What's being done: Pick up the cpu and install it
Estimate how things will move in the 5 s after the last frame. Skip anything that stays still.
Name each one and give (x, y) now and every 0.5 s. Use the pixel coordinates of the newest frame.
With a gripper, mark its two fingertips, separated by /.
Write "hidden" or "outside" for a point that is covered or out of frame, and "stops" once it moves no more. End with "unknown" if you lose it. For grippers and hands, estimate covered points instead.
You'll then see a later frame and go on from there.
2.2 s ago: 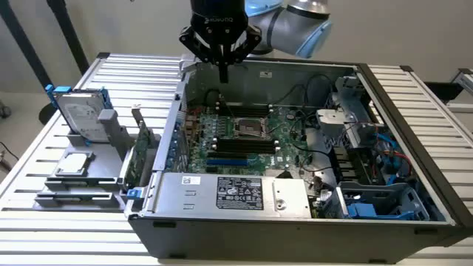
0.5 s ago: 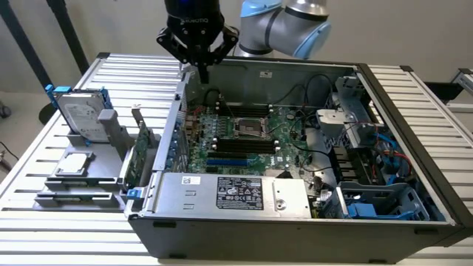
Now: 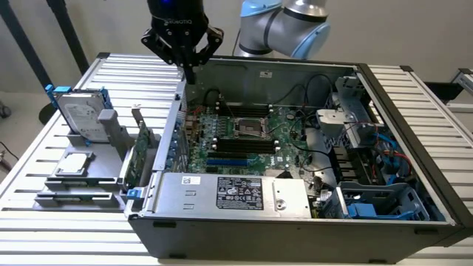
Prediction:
gripper: (195, 81)/(195, 81) (180, 81)/(180, 81) (164, 81)/(164, 81) (149, 81)/(148, 81) (134, 82)/(134, 82) (122, 83)/(122, 83) (110, 85)/(110, 85) (101, 87)/(101, 87) (89, 88)/(89, 88) (77, 89)/(77, 89) (65, 90)/(64, 90)

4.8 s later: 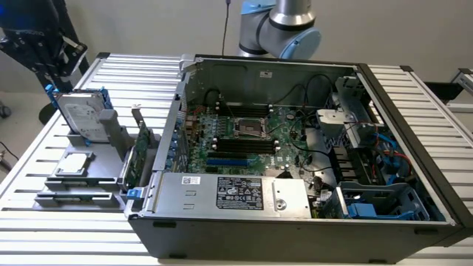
gripper: (69, 90)/(69, 90) (58, 91)/(57, 91) (49, 92)/(49, 92) (49, 94)/(49, 94) (51, 97)/(51, 97) (54, 101)/(54, 101) (54, 105)/(54, 105) (54, 105)/(54, 105) (54, 105)/(54, 105) (54, 105)/(53, 105) (60, 105)/(48, 105)

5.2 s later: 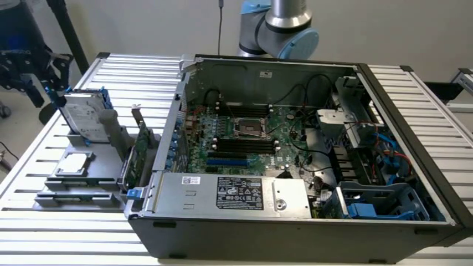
gripper: (63, 105)/(44, 105) (66, 107)/(40, 107) (67, 112)/(39, 112) (68, 116)/(40, 116) (69, 120)/(42, 120) (71, 124)/(44, 124) (73, 127)/(47, 127) (75, 131)/(48, 131) (75, 136)/(49, 136) (76, 141)/(50, 141) (76, 146)/(50, 146)

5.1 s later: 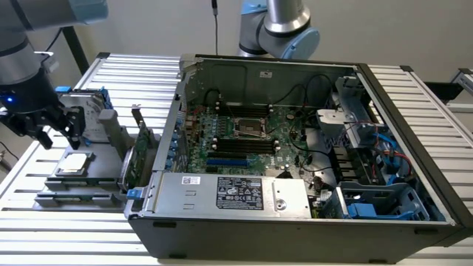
gripper: (76, 147)/(51, 147) (78, 152)/(52, 152) (80, 154)/(55, 155) (82, 157)/(57, 157) (84, 159)/(59, 160) (86, 160)/(62, 161) stops

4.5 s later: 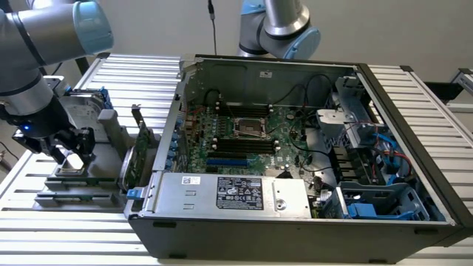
square silver CPU: (73, 163) (73, 163) (73, 163) (73, 163) (73, 163) (73, 163) (73, 163) (72, 160) (69, 156) (64, 149) (59, 142)
gripper: (87, 163)/(63, 163) (87, 163)/(63, 163) (87, 164)/(63, 163) (87, 164)/(63, 164) (87, 164)/(64, 164) (86, 165)/(65, 164) (86, 165)/(65, 164) (85, 163)/(64, 163) (83, 159)/(61, 159) (79, 152)/(57, 152) (75, 144)/(52, 144)

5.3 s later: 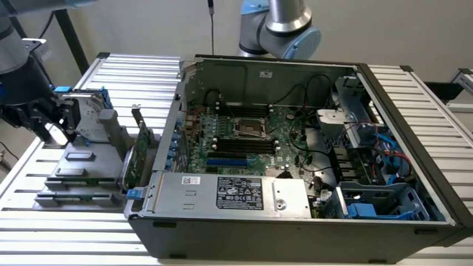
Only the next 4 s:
square silver CPU: (57, 137) (53, 129) (56, 122) (61, 114) (71, 108) (82, 103) (94, 101) (107, 101) (120, 101)
gripper: (72, 140)/(49, 139) (70, 131)/(45, 131) (74, 123)/(49, 122) (80, 114)/(54, 113) (87, 105)/(61, 104) (99, 101)/(72, 100) (112, 101)/(85, 100) (125, 101)/(99, 100) (138, 101)/(112, 100)

